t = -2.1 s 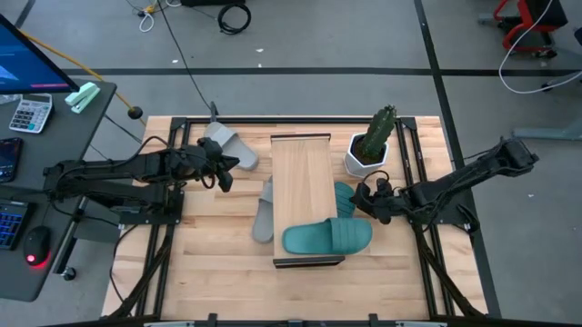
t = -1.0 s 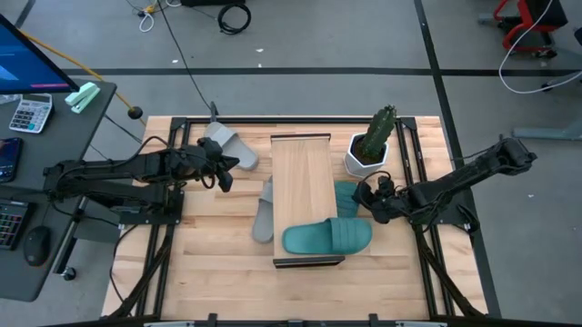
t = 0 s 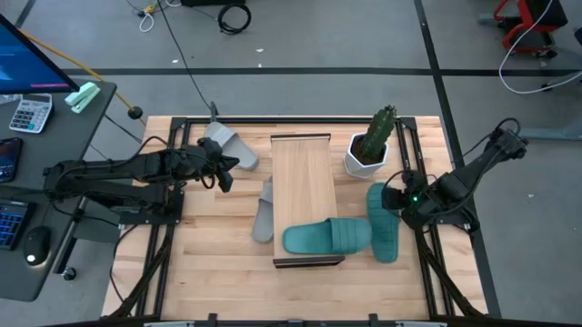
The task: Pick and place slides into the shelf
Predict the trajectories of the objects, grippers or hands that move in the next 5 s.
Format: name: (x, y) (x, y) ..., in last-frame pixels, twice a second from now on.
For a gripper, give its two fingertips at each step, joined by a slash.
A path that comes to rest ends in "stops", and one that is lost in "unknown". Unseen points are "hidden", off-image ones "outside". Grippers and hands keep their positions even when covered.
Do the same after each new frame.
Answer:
teal slide sandal: (384, 223) (395, 206) (392, 183) (383, 169) (357, 158) (320, 131) (290, 99) (278, 82) (272, 75) (269, 72) (269, 70)
robot's left gripper: (238, 160)/(239, 161) (238, 160)/(239, 161) (238, 160)/(239, 161) (239, 160)/(240, 161) (243, 155)/(244, 156) (246, 143)/(248, 146) (239, 124)/(242, 130) (235, 120)/(240, 132) (242, 119)/(248, 135) (240, 113)/(248, 129) (235, 105)/(244, 120)
robot's right gripper: (389, 198)/(393, 198) (397, 182)/(400, 180) (394, 165)/(397, 162) (388, 155)/(390, 150) (364, 147)/(366, 141) (326, 122)/(327, 116) (312, 88)/(312, 82) (305, 71)/(305, 65) (298, 60)/(298, 55) (295, 62)/(295, 57) (289, 67)/(290, 62)

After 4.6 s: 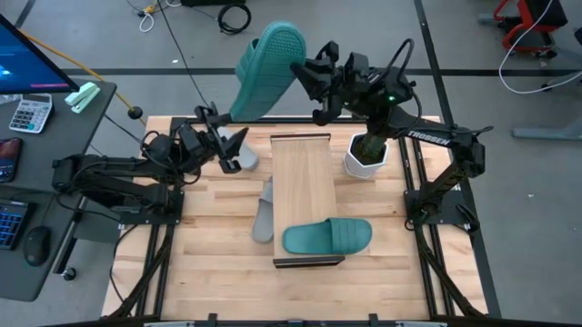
teal slide sandal: (268, 71) (269, 70) (269, 69) (266, 69) (264, 69) (264, 66) (264, 65) (264, 65) (264, 65) (264, 68) (250, 54)
robot's left gripper: (239, 111)/(247, 127) (235, 105)/(244, 120) (232, 104)/(241, 119) (234, 105)/(239, 121) (240, 108)/(244, 122) (241, 110)/(243, 119) (241, 112)/(243, 118) (241, 111)/(242, 117) (241, 111)/(243, 117) (240, 111)/(242, 116) (236, 107)/(239, 111)
robot's right gripper: (293, 63)/(294, 58) (289, 67)/(290, 62) (296, 60)/(296, 56) (299, 56)/(299, 52) (291, 59)/(291, 55) (294, 56)/(293, 52) (290, 58)/(290, 54) (289, 58)/(288, 55) (287, 60)/(287, 56) (287, 63)/(287, 55) (284, 77)/(282, 60)

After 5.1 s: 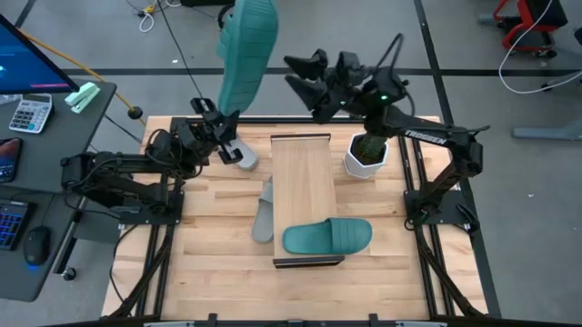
teal slide sandal: (246, 51) (271, 60) (307, 100) (307, 122) (315, 152) (322, 166) (328, 186) (327, 190) (326, 193) (326, 196) (324, 198)
robot's left gripper: (235, 106)/(238, 110) (248, 108)/(251, 112) (261, 119)/(263, 124) (261, 137)/(262, 141) (275, 153)/(274, 156) (284, 168)/(283, 171) (295, 182)/(293, 185) (297, 187)/(296, 190) (293, 191)/(292, 194) (291, 193)/(289, 196) (290, 198)/(289, 201)
robot's right gripper: (290, 74)/(288, 56) (354, 57)/(356, 37) (369, 63)/(374, 45) (374, 64)/(380, 47) (370, 65)/(377, 49) (368, 70)/(374, 55) (366, 72)/(372, 58) (365, 75)/(370, 61) stops

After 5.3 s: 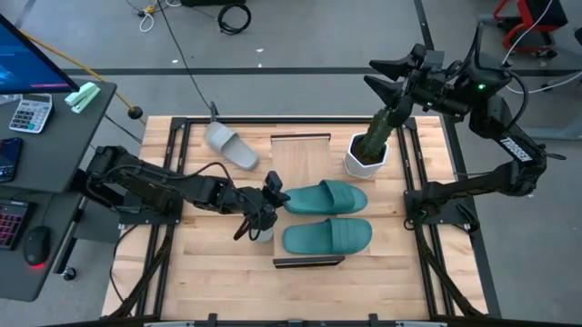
robot's left gripper: (289, 198)/(287, 201) (286, 200)/(285, 203) (288, 204)/(286, 207) (289, 205)/(285, 212) (285, 203)/(280, 213) (287, 203)/(282, 211) (288, 202)/(284, 209) (288, 202)/(283, 211) (278, 196)/(273, 207) (251, 184)/(251, 196) (251, 186)/(249, 197)
robot's right gripper: (365, 76)/(370, 62) (365, 76)/(370, 62) (362, 79)/(367, 65) (361, 81)/(366, 68) (361, 82)/(366, 68) (361, 82)/(366, 68) (361, 81)/(366, 68) (361, 82)/(366, 68) (360, 83)/(366, 69) (359, 89)/(364, 75) (357, 101)/(362, 87)

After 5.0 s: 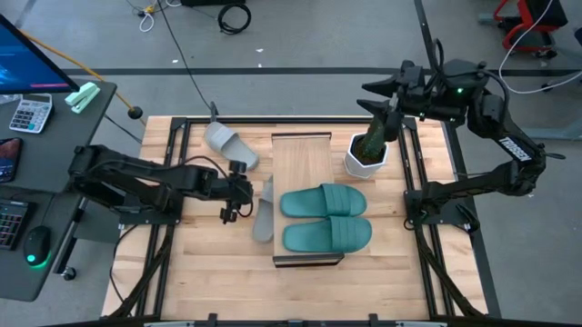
grey slide sandal: (267, 208) (267, 208) (267, 208) (267, 208) (264, 206) (259, 204) (248, 203) (238, 189) (238, 156) (237, 124) (243, 116)
robot's left gripper: (251, 186)/(249, 197) (257, 189)/(255, 200) (262, 192)/(260, 204) (266, 191)/(264, 201) (265, 188)/(265, 193) (258, 190)/(257, 191) (247, 189)/(247, 190) (235, 176)/(236, 177) (233, 143)/(233, 144) (222, 105)/(222, 106) (226, 96)/(227, 96)
robot's right gripper: (357, 101)/(362, 87) (357, 103)/(362, 89) (357, 102)/(361, 89) (356, 102)/(361, 89) (351, 103)/(355, 92) (351, 103)/(355, 92) (351, 103)/(355, 92) (351, 104)/(355, 93) (350, 109)/(353, 97) (349, 123)/(349, 109) (305, 148)/(301, 135)

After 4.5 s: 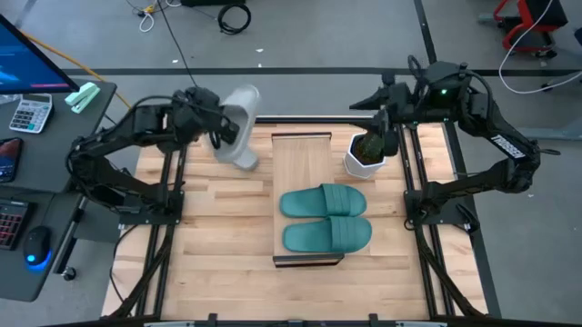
grey slide sandal: (237, 124) (243, 116) (249, 109) (256, 107) (260, 113) (266, 115) (270, 115) (271, 114) (273, 115) (276, 117) (279, 119)
robot's left gripper: (222, 105)/(222, 106) (226, 96)/(227, 96) (236, 90)/(237, 90) (243, 93)/(244, 93) (244, 93)/(244, 93) (248, 94)/(248, 94) (255, 99)/(256, 99) (257, 98)/(258, 98) (257, 98)/(258, 98) (263, 101)/(264, 101) (267, 102)/(268, 103)
robot's right gripper: (349, 123)/(349, 109) (305, 148)/(301, 135) (292, 154)/(289, 142) (295, 145)/(293, 128) (288, 159)/(284, 144) (261, 162)/(257, 146) (273, 162)/(267, 145) (268, 162)/(262, 147) (270, 153)/(266, 137) (274, 162)/(267, 147) (269, 152)/(263, 137)

